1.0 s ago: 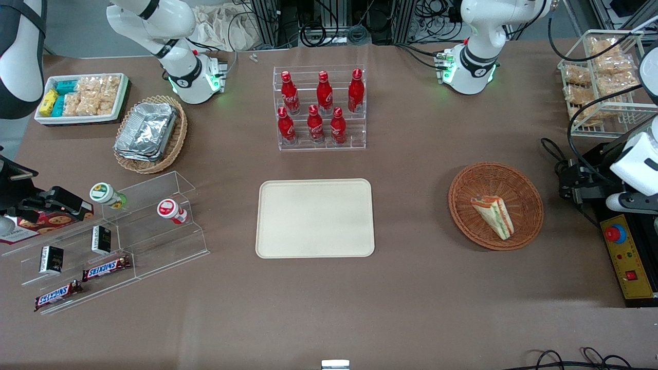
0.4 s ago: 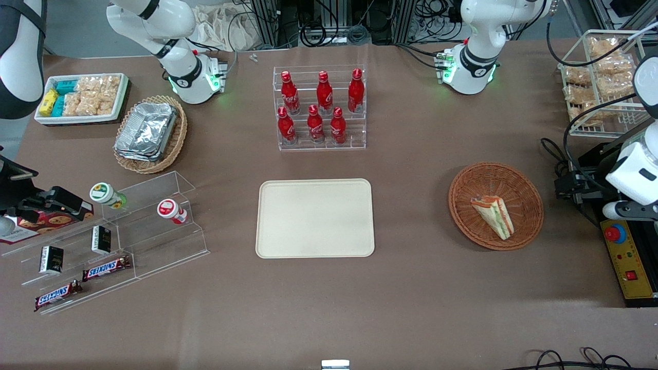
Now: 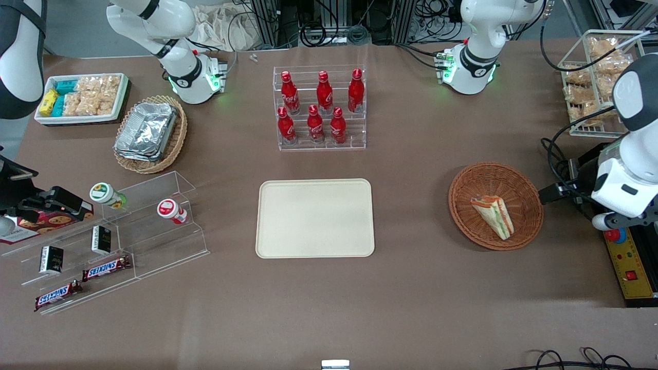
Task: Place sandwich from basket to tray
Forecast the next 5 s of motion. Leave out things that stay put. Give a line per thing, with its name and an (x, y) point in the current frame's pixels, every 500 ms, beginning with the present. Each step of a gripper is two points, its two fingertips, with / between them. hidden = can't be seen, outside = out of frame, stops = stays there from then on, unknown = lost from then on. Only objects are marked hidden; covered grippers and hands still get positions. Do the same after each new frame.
wrapped triangular sandwich: (495, 216) (495, 216) (495, 216) (495, 216) (495, 216) (497, 215) (507, 210) (517, 206) (529, 196) (448, 190) (373, 214)
right gripper: (543, 202)/(539, 190) (534, 204)/(530, 194) (525, 211)/(520, 201) (505, 219)/(500, 210) (496, 219)/(497, 211) (493, 218)/(501, 209) (503, 213)/(511, 205) (513, 209)/(521, 201) (524, 198)/(534, 190) (439, 191)/(455, 190) (365, 216)/(380, 216)

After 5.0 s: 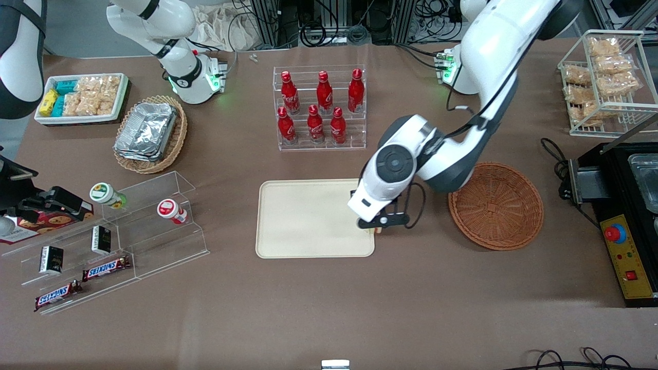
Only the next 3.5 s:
wrapped triangular sandwich: (373, 214) (363, 217) (357, 216) stops
right gripper: (365, 216)/(380, 216) (356, 218)/(370, 218) (350, 217)/(365, 217) (365, 211)/(381, 212) (381, 206)/(398, 208) (430, 197)/(442, 195) (504, 186)/(507, 176) (546, 180)/(544, 165)

